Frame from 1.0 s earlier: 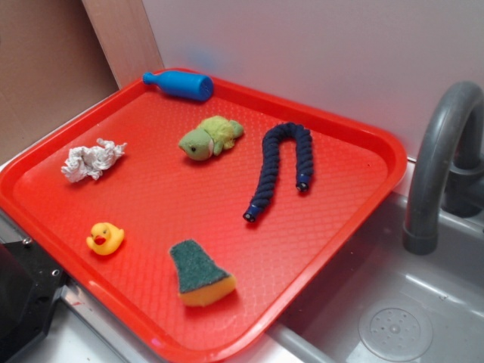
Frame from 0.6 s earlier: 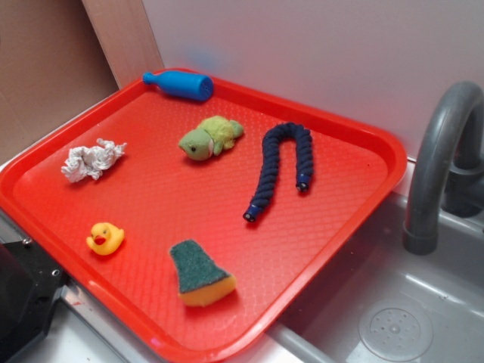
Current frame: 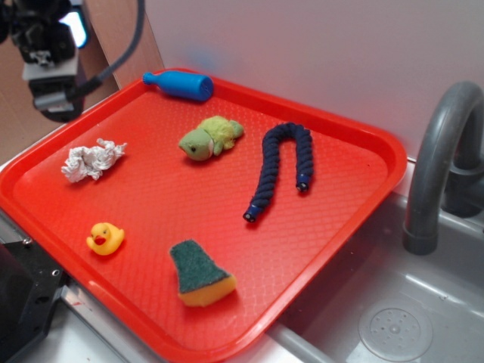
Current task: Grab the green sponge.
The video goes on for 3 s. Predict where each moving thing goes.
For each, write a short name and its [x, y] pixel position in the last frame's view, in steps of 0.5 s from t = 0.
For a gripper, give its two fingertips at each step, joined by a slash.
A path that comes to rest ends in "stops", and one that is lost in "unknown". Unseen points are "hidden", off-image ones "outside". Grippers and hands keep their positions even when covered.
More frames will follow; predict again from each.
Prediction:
green and yellow sponge: [200, 275] [200, 275] [200, 275] [200, 275] [203, 283] [185, 224] [144, 84]
robot's right gripper: [85, 50]/[77, 104] [161, 128]/[111, 190] [227, 193]/[161, 236] [216, 239]/[152, 273] [221, 269]/[177, 301] [197, 222]/[167, 258] [161, 78]/[156, 103]

